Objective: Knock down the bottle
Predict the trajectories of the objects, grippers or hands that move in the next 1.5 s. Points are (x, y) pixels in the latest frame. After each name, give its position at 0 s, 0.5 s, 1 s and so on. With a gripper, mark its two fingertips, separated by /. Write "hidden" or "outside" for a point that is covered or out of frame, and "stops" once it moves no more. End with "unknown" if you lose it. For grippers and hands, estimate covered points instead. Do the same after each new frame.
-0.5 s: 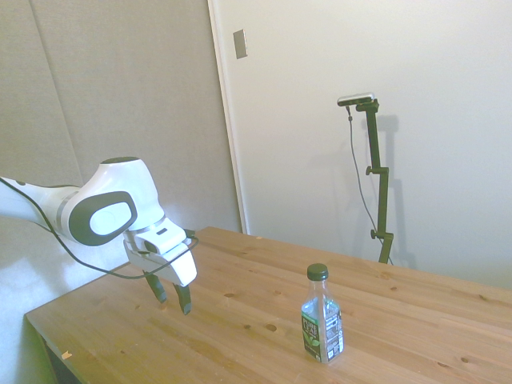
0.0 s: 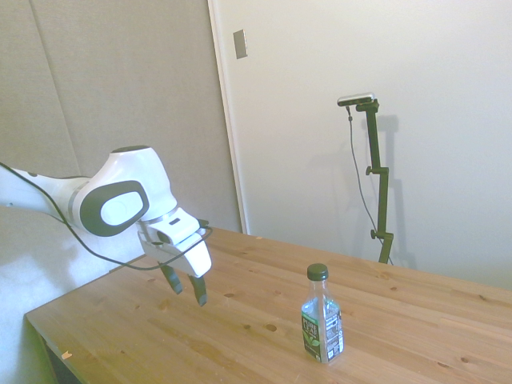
robot gripper: (178, 293)/(202, 305) (244, 292)/(261, 303) (286, 291)/(297, 297) (314, 290)/(318, 290)

